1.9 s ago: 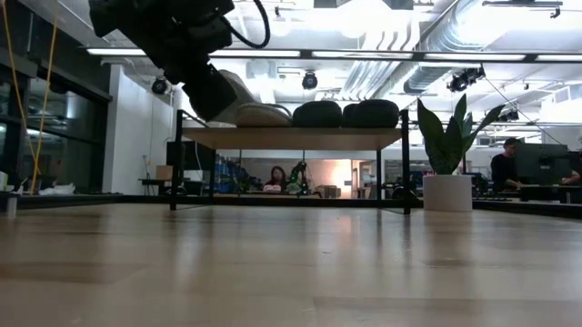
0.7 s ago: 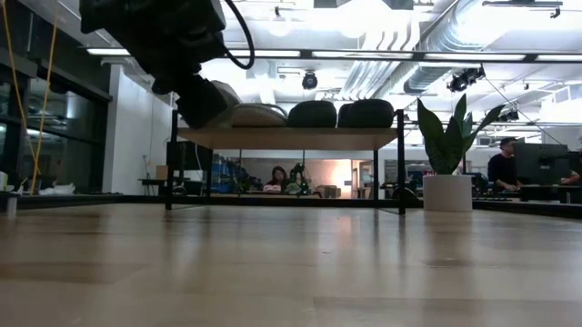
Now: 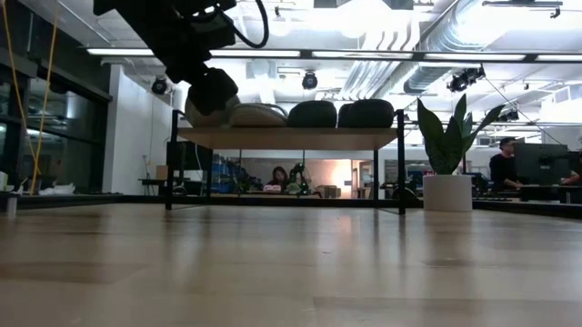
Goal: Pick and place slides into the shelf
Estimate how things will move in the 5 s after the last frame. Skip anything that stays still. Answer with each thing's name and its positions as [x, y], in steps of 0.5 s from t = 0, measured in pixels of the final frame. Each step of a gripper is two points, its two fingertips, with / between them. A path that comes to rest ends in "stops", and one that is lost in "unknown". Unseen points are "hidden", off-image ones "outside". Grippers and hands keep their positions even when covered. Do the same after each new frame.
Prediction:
robot's left gripper: [210, 84]/[224, 100] [222, 62]/[236, 77] [221, 19]/[234, 34] outside outside outside outside outside outside outside outside
robot's right gripper: outside outside outside/[337, 3] [306, 49]/[310, 50] [284, 26]/[287, 32] [284, 52]/[286, 55] [260, 59]/[261, 59] [257, 70]/[257, 70] [249, 89]/[249, 89] [245, 84]/[245, 84] [236, 92]/[236, 92]

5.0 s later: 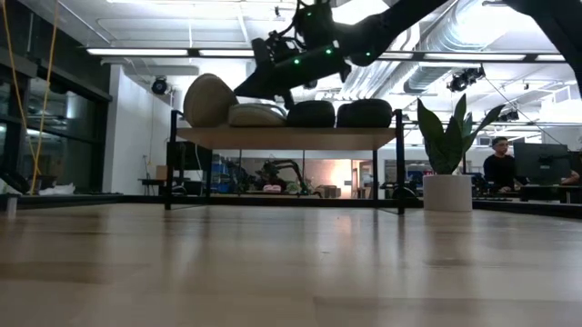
cream slide sandal: [210, 101] [203, 102] [196, 104] [191, 105] stops
cream slide sandal: [256, 115] [249, 115] [242, 115] [236, 115] stops
black slide sandal: [311, 114] [304, 114] [297, 114] [291, 114] stops
black slide sandal: [365, 114] [357, 113] [349, 113] [343, 113] stops
wooden shelf with black frame: [285, 151] [277, 151] [270, 151] [264, 151] stops
robot's left gripper: outside outside outside outside outside outside outside [184, 18]/[184, 18] [183, 15]/[190, 28] [185, 42]/[193, 56] [174, 68]/[180, 84]
robot's right gripper: [236, 92]/[236, 92] [219, 101]/[219, 101] [220, 99]/[220, 99] [237, 86]/[237, 86] [255, 86]/[255, 86] [279, 77]/[279, 77] [283, 58]/[283, 58] [297, 19]/[297, 19] outside outside outside

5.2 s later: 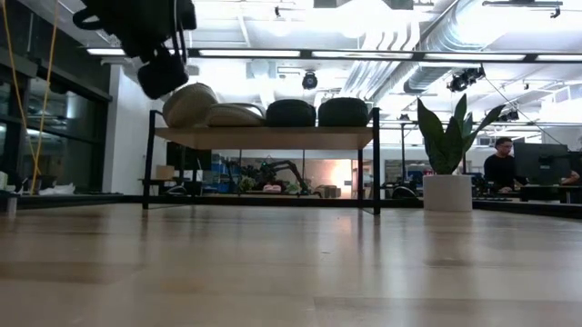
robot's left gripper: [173, 61]/[180, 77] [179, 58]/[187, 72] [182, 56]/[192, 69] [176, 74]/[185, 87] [180, 70]/[190, 82] [177, 82]/[188, 94] [178, 85]/[189, 98] [190, 92]/[195, 99] [190, 96]/[191, 97] [181, 99]/[182, 101] [188, 81]/[188, 82]
robot's right gripper: outside outside outside outside outside outside outside outside outside outside [334, 18]/[334, 18]

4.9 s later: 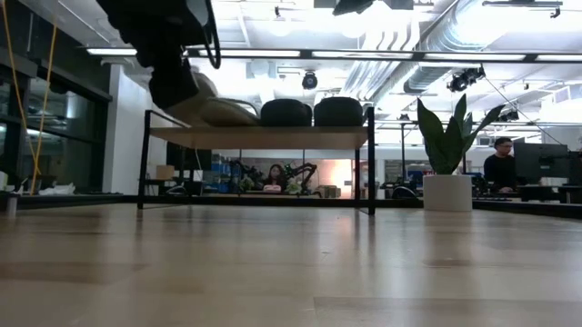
cream slide sandal: [190, 99] [181, 106] stops
robot's left gripper: [189, 80]/[189, 81] [175, 101]/[176, 102] [177, 94]/[181, 105] [185, 70]/[193, 91] [201, 27]/[211, 43] outside outside outside outside outside outside
robot's right gripper: [334, 13]/[334, 13] [334, 18]/[334, 19] [331, 16]/[331, 16] [332, 13]/[332, 13] [325, 6]/[325, 6] outside outside outside outside outside outside

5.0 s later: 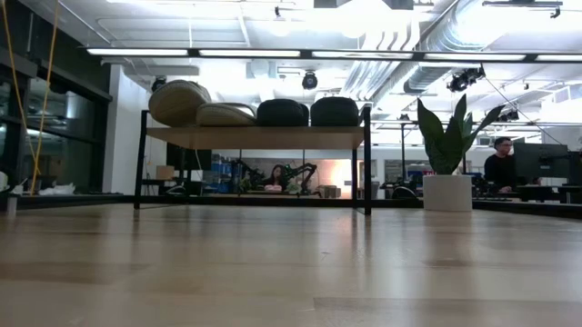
robot's left gripper: outside outside outside outside outside outside outside [141, 9]/[141, 9] [150, 36]/[150, 36] [151, 47]/[151, 47] [158, 54]/[158, 54]
robot's right gripper: outside outside outside outside outside outside outside [460, 19]/[460, 19] [453, 40]/[453, 40] [449, 58]/[449, 58] [449, 58]/[449, 58]

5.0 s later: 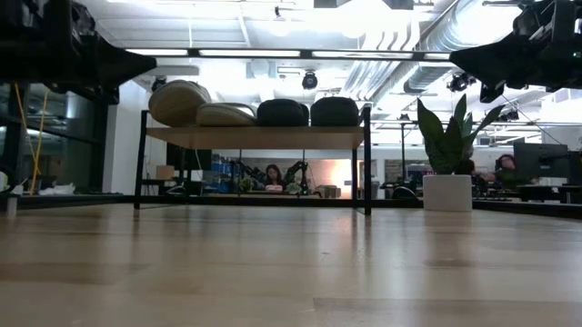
robot's left gripper: [158, 54]/[158, 54] [158, 72]/[158, 72] [159, 80]/[159, 80] [158, 79]/[158, 79] [151, 76]/[151, 76] stops
robot's right gripper: [449, 58]/[449, 58] [448, 73]/[448, 73] [448, 88]/[448, 88] stops

